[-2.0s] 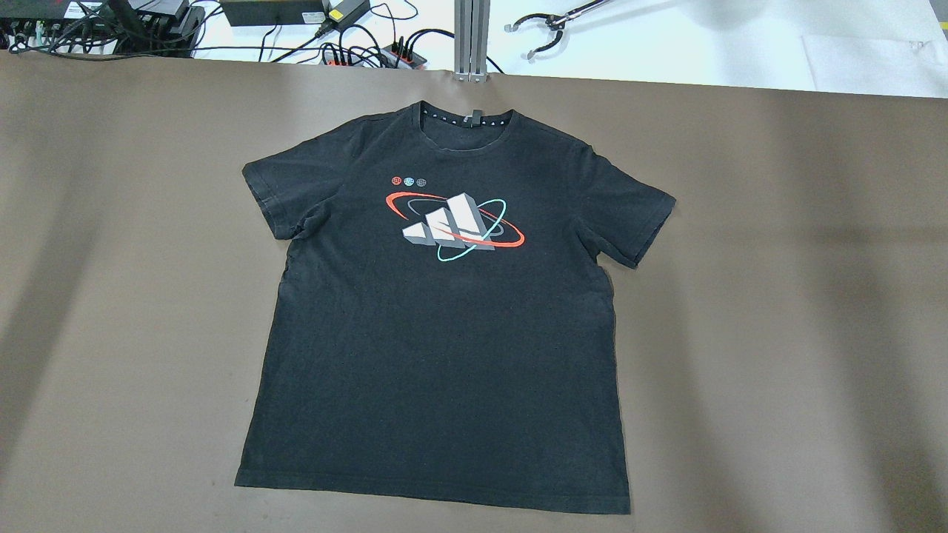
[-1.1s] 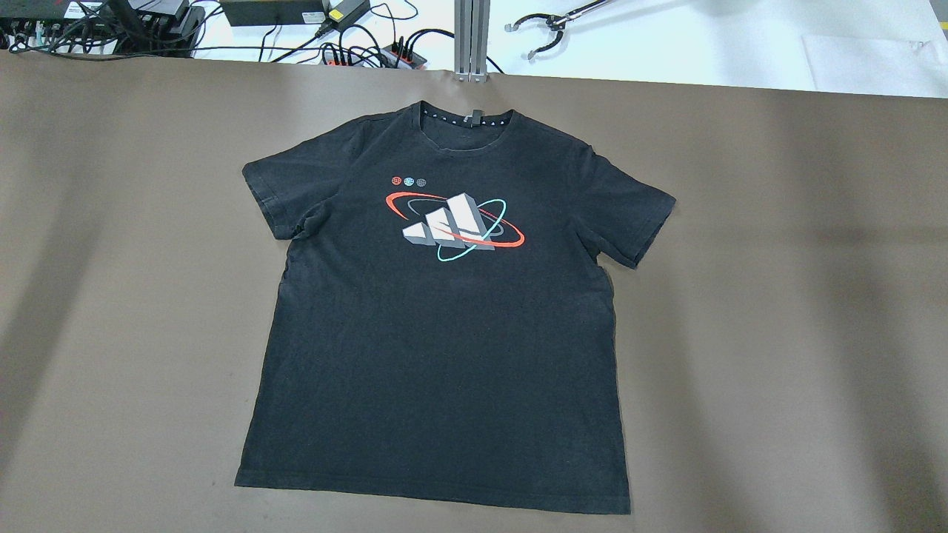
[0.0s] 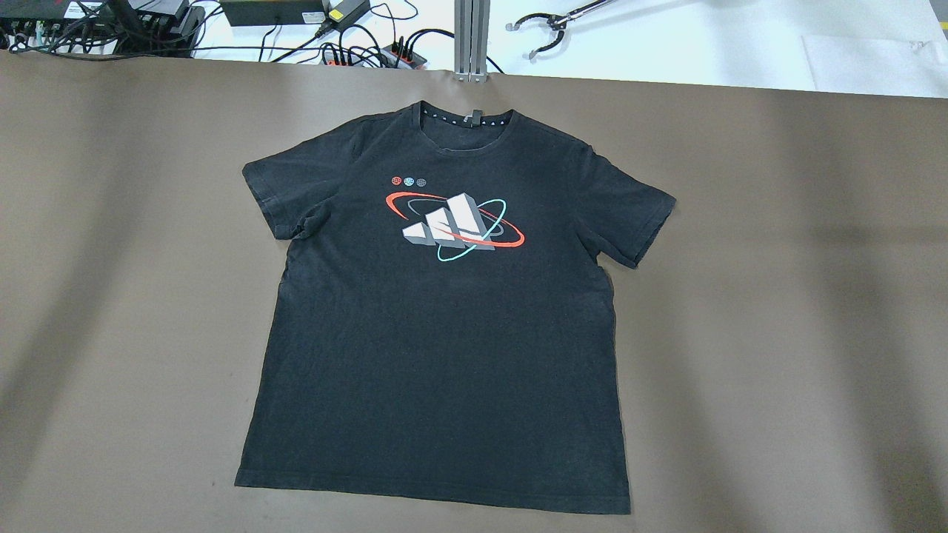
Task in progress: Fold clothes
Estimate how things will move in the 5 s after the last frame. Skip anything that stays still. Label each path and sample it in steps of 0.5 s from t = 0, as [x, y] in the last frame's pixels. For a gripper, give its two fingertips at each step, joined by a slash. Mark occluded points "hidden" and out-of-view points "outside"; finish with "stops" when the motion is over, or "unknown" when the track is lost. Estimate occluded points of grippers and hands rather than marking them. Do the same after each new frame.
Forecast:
robot's left gripper: outside outside [52, 66]/[107, 92] [174, 121]/[220, 133] [225, 143]/[266, 151] [242, 159]/[277, 166] [239, 168]/[270, 175] [253, 169]/[261, 171] [261, 159]/[262, 159] [321, 141]/[322, 141] [416, 186]/[417, 186]
robot's right gripper: outside outside [928, 182]/outside [777, 187]/[831, 181] [723, 190]/[773, 187] [719, 191]/[770, 188] [718, 191]/[769, 188] stops

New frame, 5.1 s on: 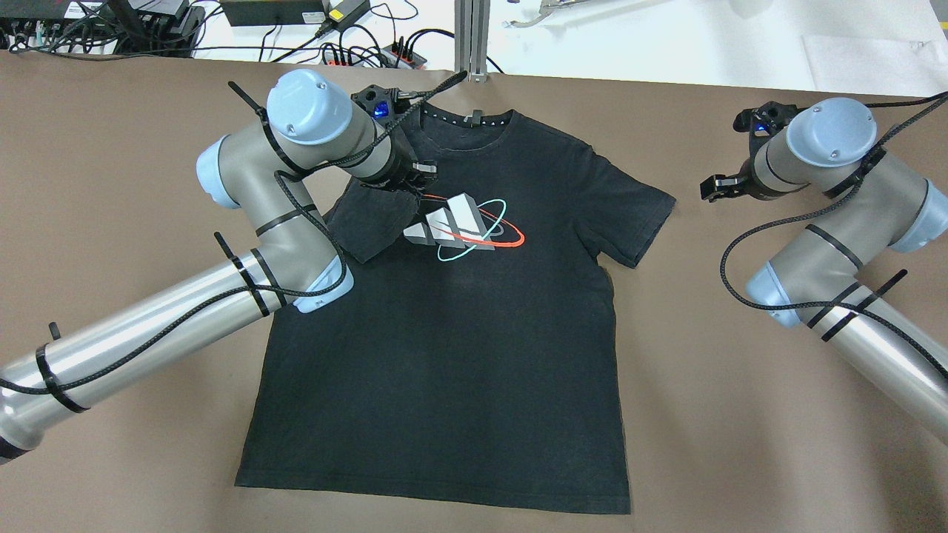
robot's left gripper: [421, 191]/[422, 191] [429, 184]/[450, 182] [416, 178]/[464, 173] [414, 179]/[461, 175] [413, 179]/[461, 175] [413, 179]/[460, 175] [413, 179]/[461, 175] [414, 177]/[461, 173] [381, 157]/[428, 154] [346, 147]/[392, 147] [338, 141]/[384, 142]
robot's right gripper: [713, 197]/[763, 193] [705, 197]/[755, 193] [672, 190]/[718, 191] [650, 207]/[689, 207] [652, 210]/[682, 208] [659, 200]/[684, 199] [660, 195]/[678, 194] [666, 191]/[666, 191] [627, 149]/[627, 149] [560, 153]/[560, 153] [513, 162]/[513, 162]

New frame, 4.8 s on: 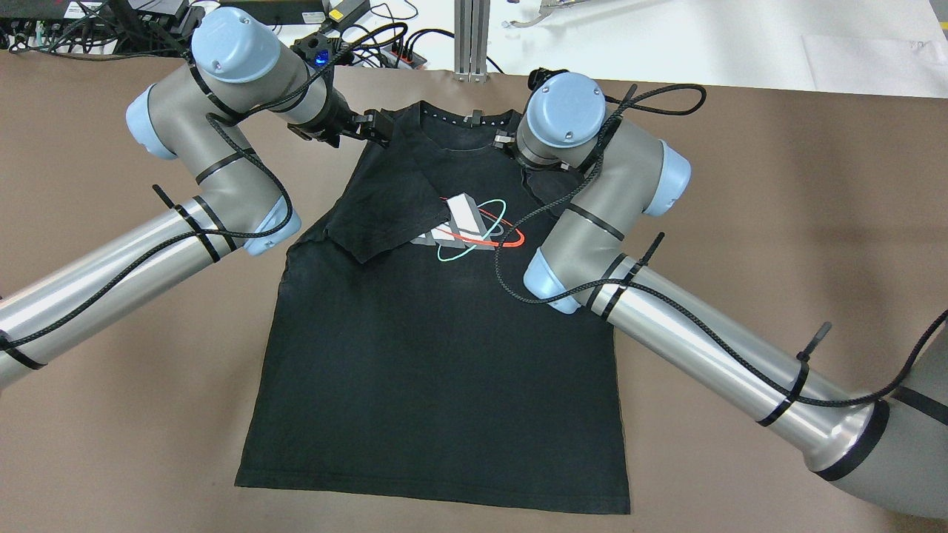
robot's left gripper: [341, 143]/[386, 144] [336, 139]/[381, 140] [336, 138]/[382, 140] [335, 145]/[381, 143] [313, 224]/[360, 213] [289, 336]/[335, 320] [243, 429]/[286, 413] [224, 480]/[268, 464] [230, 483]/[268, 468] [246, 476]/[260, 471] [253, 473]/[254, 473]
robot's right gripper: [524, 161]/[524, 161] [499, 161]/[499, 161] [489, 159]/[493, 160] [480, 169]/[526, 181] [519, 248]/[567, 266] [546, 340]/[592, 370] [568, 424]/[609, 456] [588, 457]/[627, 489] [589, 457]/[629, 489] [589, 457]/[628, 489] [603, 462]/[643, 492]

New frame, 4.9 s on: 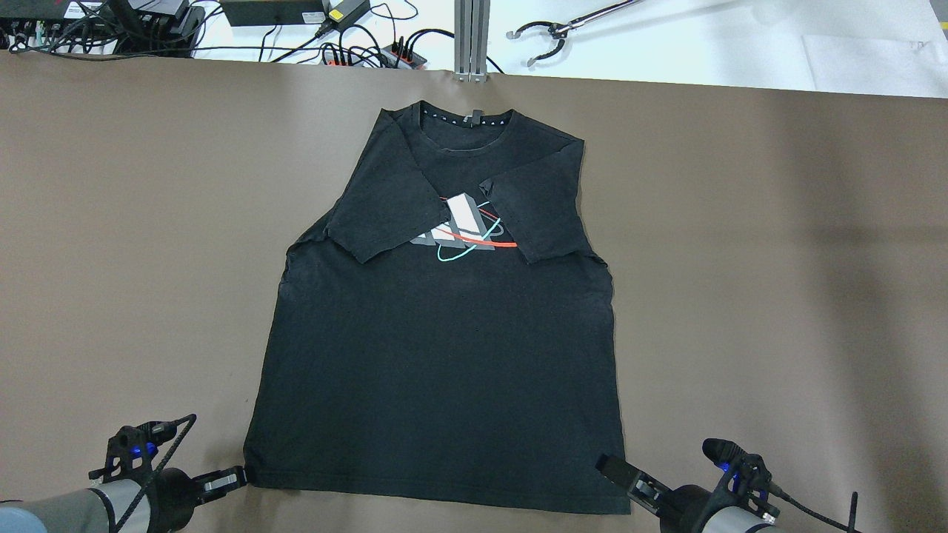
black printed t-shirt: [447, 323] [447, 323] [447, 323] [447, 323] [447, 323] [447, 322] [447, 320] [444, 352] [440, 386] [440, 402] [441, 377]
robot's left gripper: [253, 473]/[254, 473] [254, 474]/[255, 473] [254, 474]/[255, 473] [253, 474]/[255, 473] [254, 474]/[255, 473] [256, 472]/[258, 472] [257, 441]/[259, 440] [238, 378]/[239, 378] [183, 518]/[185, 517] [186, 477]/[187, 476] [245, 318]/[247, 317]
robot's right gripper: [599, 460]/[639, 490] [619, 478]/[660, 505] [611, 492]/[646, 513] [613, 501]/[632, 512] [614, 502]/[632, 511] [617, 502]/[618, 502] [608, 472]/[609, 473] [623, 449]/[624, 449] outside outside [660, 422]/[661, 422]

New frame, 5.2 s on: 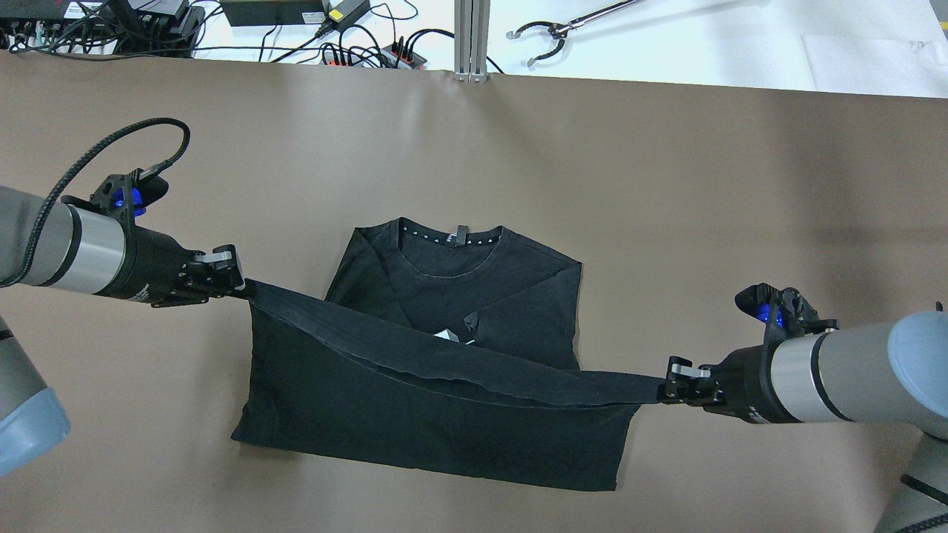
black printed t-shirt: [440, 366] [440, 352] [437, 342] [437, 344] [437, 345] [437, 345] [437, 345] [437, 345] [437, 345] [438, 345] [445, 319]
robot's left gripper: [253, 292]/[254, 291] [270, 244]/[271, 243] [289, 219]/[290, 218] [284, 221]/[296, 218] [244, 237]/[288, 232] [221, 316]/[262, 317] [228, 359]/[267, 363] [245, 376]/[268, 379] [250, 384]/[270, 387] [257, 379]/[259, 380] [258, 328]/[260, 328]
robot's right gripper: [660, 394]/[661, 395] [637, 334]/[639, 335] [631, 309]/[632, 309] [612, 294]/[624, 298] [591, 282]/[642, 295] stops

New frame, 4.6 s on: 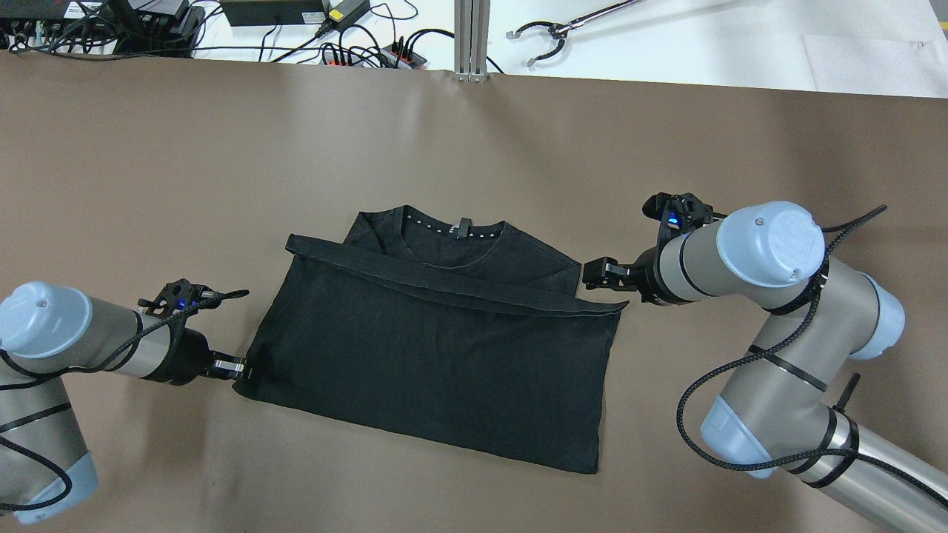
black printed t-shirt: [438, 345] [446, 314] [453, 284] [461, 262] stops
robot's left gripper: [257, 377]/[258, 377] [263, 311]/[265, 311] [316, 196]/[317, 196] [391, 124]/[392, 124] [399, 113]/[404, 113] [343, 73]/[377, 69] [302, 94]/[347, 89] [300, 105]/[345, 100] [298, 109]/[342, 104] [303, 114]/[347, 110] [303, 116]/[347, 111]
robot's right gripper: [590, 283]/[641, 296] [590, 284]/[641, 296] [590, 284]/[640, 296] [588, 284]/[639, 296] [587, 284]/[638, 296] [553, 266]/[603, 277] [503, 240]/[552, 246] [488, 259]/[537, 259] [505, 268]/[552, 260] [554, 265]/[600, 252] [578, 264]/[626, 249]

